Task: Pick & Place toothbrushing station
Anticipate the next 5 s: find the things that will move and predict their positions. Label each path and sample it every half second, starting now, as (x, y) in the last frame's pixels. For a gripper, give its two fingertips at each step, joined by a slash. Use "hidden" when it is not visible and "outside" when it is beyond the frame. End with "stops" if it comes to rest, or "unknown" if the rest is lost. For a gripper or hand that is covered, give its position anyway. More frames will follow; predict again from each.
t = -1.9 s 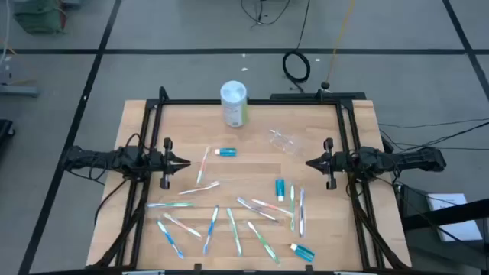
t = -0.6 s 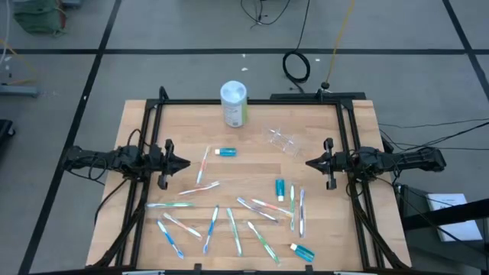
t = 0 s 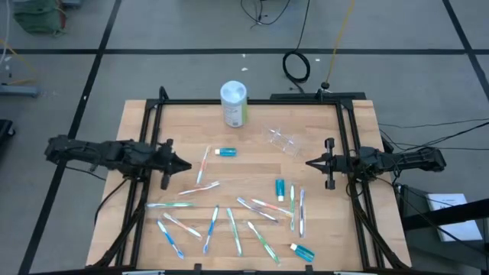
white and orange toothbrush: (203, 165) (203, 165) (203, 165) (203, 165) (203, 165) (203, 164) (203, 161) (208, 149) (215, 142) (230, 149) (246, 155)
robot's left gripper: (193, 166)/(193, 168) (206, 167)/(207, 169) (215, 167)/(216, 169) (206, 162)/(207, 163) (202, 158)/(206, 162) (202, 161)/(207, 165) (204, 161)/(204, 161) (206, 149)/(206, 150) (219, 141)/(219, 141) (236, 149)/(236, 149) (250, 156)/(250, 157)
robot's right gripper: (306, 163)/(306, 163) (305, 164)/(305, 164) (305, 164)/(305, 164) (305, 164)/(305, 164) (305, 164)/(305, 164) (305, 164)/(305, 164) (305, 164)/(305, 164) (305, 164)/(305, 164) (305, 164)/(305, 164) (307, 161)/(307, 160) (299, 163)/(298, 157)

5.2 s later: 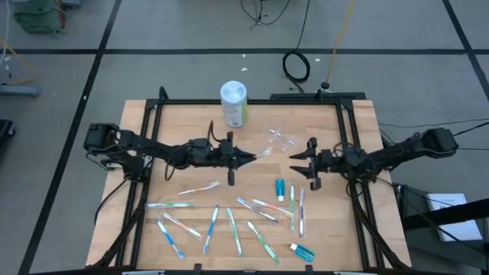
white and orange toothbrush: (252, 158) (256, 160) (258, 161) (258, 162) (264, 158) (279, 147) (292, 138) (297, 139) (301, 140) (304, 140) (305, 140)
robot's left gripper: (257, 158)/(257, 158) (261, 162)/(261, 162) (261, 163)/(261, 164) (261, 163)/(261, 165) (261, 162)/(261, 166) (253, 159)/(255, 163) (253, 162)/(254, 166) (253, 161)/(254, 165) (252, 156)/(254, 159) (253, 157)/(254, 160) (253, 171)/(254, 175)
robot's right gripper: (289, 166)/(288, 157) (267, 165)/(267, 155) (257, 164)/(257, 158) (258, 160)/(258, 160) (257, 160)/(257, 159) (267, 153)/(267, 152) (294, 126)/(294, 126) (295, 133)/(295, 133) (296, 137)/(297, 136) (296, 137)/(301, 130) (306, 124)/(315, 116)

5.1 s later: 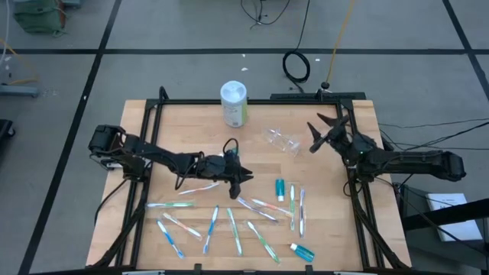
robot's left gripper: (252, 174)/(253, 178) (246, 166)/(248, 170) (236, 145)/(238, 148) (242, 134)/(243, 138) (235, 139)/(238, 148) (223, 147)/(225, 156) (220, 149)/(223, 157) (220, 151)/(223, 159) stops
robot's right gripper: (308, 122)/(317, 114) (308, 130)/(314, 119) (307, 132)/(313, 121) (308, 132)/(314, 120) (307, 132)/(313, 121) (306, 133)/(312, 121) (304, 135)/(308, 123) stops

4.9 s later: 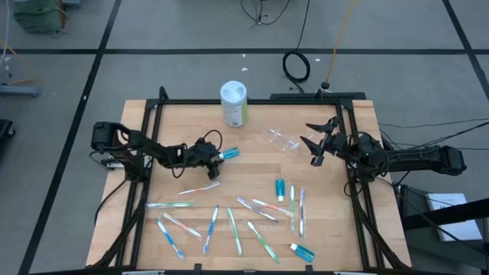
small blue mouthwash bottle: (229, 154) (229, 154) (229, 154) (234, 154) (250, 155) (264, 156) (264, 158) (264, 158) (266, 157) (268, 156) (270, 155)
robot's left gripper: (220, 154)/(224, 161) (220, 154)/(224, 161) (221, 155)/(223, 160) (223, 158)/(225, 162) (245, 155)/(247, 160) (254, 156)/(255, 162) (254, 156)/(256, 162) (254, 156)/(256, 162) (254, 156)/(256, 162) (257, 155)/(259, 161) (260, 153)/(261, 160)
robot's right gripper: (301, 135)/(306, 124) (301, 135)/(306, 124) (301, 135)/(306, 124) (301, 135)/(306, 124) (301, 135)/(306, 124) (301, 136)/(305, 125) (300, 136)/(305, 125) (300, 136)/(305, 125) (300, 136)/(305, 125) (300, 136)/(305, 125) (292, 145)/(295, 134)

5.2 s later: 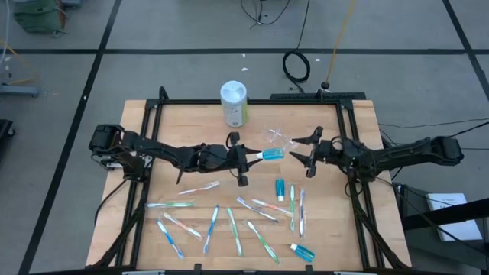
small blue mouthwash bottle: (271, 154) (271, 155) (270, 155) (269, 152) (264, 144) (260, 146) (261, 150) (263, 154) (264, 155) (268, 156) (276, 157)
robot's left gripper: (262, 152)/(263, 159) (262, 153)/(263, 159) (260, 156)/(261, 163) (257, 150)/(259, 156) (253, 146)/(256, 150) (248, 150)/(252, 153) (251, 156)/(255, 160) (254, 156)/(257, 159) (255, 155)/(257, 159) (256, 151)/(259, 159) (258, 141)/(262, 152)
robot's right gripper: (289, 151)/(292, 140) (284, 162)/(286, 150) (285, 173)/(285, 161) (273, 176)/(274, 164) (266, 164)/(268, 154) (265, 163)/(267, 153) (262, 157)/(264, 147) (262, 157)/(263, 151) (262, 157)/(263, 153) (263, 160)/(263, 156) (271, 157)/(272, 153)

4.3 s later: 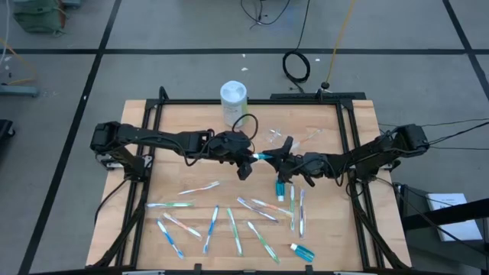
small blue mouthwash bottle: (265, 156) (273, 157) (281, 158) (287, 159) (285, 164) (284, 171) (284, 172) (285, 173) (285, 173) (283, 171) (283, 159)
robot's left gripper: (255, 153)/(257, 158) (256, 143)/(259, 154) (267, 146)/(268, 156) (269, 151)/(269, 161) (271, 167)/(270, 176) (272, 172)/(270, 182) (280, 165)/(279, 181) (282, 165)/(281, 179) (281, 169)/(281, 176) (279, 167)/(278, 173) (276, 138)/(277, 144)
robot's right gripper: (262, 158)/(263, 154) (265, 157)/(266, 153) (279, 155)/(281, 151) (285, 161)/(287, 156) (283, 166)/(284, 161) (282, 175)/(282, 170) (282, 175)/(282, 170) (282, 176)/(282, 171) (282, 176)/(282, 171) (283, 175)/(284, 164) (293, 171)/(294, 161)

